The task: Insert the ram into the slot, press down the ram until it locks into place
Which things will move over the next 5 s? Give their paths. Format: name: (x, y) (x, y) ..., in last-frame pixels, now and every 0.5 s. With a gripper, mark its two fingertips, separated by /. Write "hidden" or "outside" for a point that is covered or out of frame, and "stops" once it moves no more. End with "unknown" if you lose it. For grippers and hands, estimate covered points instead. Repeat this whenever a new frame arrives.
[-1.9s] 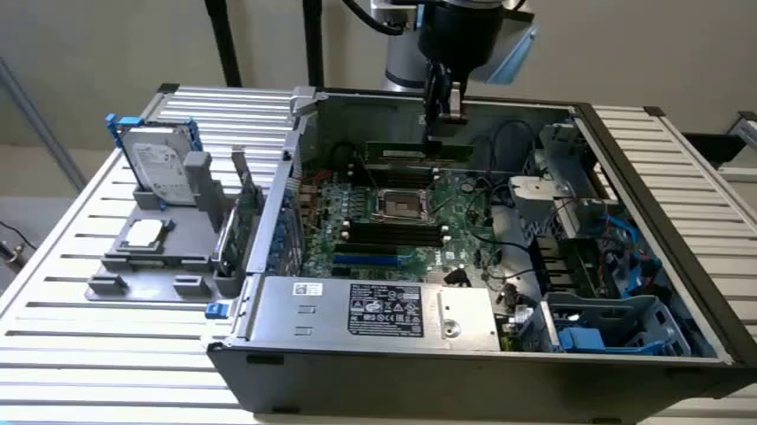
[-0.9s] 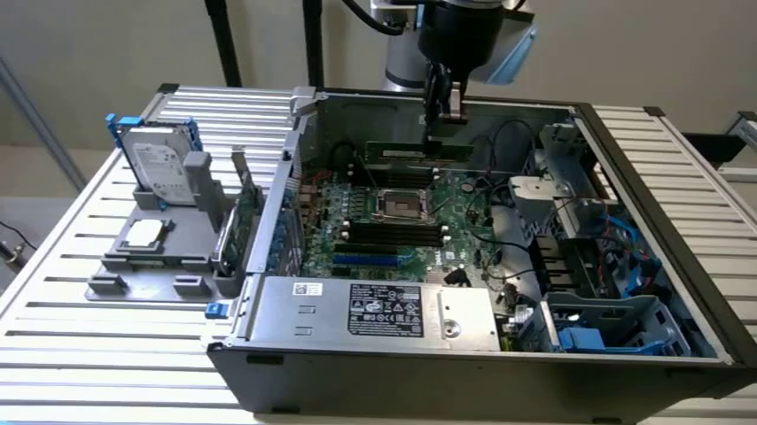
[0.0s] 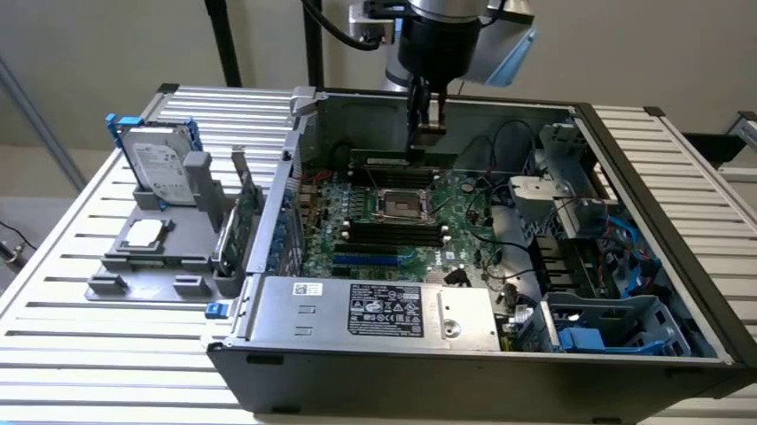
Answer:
green RAM stick: (403, 159) (402, 165) (401, 171) (400, 177) (400, 183) (400, 189) (399, 195) (399, 201) (399, 207) (398, 213) (397, 219)
gripper: (413, 154)/(413, 156) (412, 160)/(412, 161) (411, 166)/(411, 168) (410, 172)/(410, 174) (409, 179)/(409, 180) (408, 186)/(408, 187) (408, 193)/(408, 194) (407, 199)/(407, 200) (406, 204)/(406, 205) (406, 208)/(406, 210) (405, 213)/(405, 215)

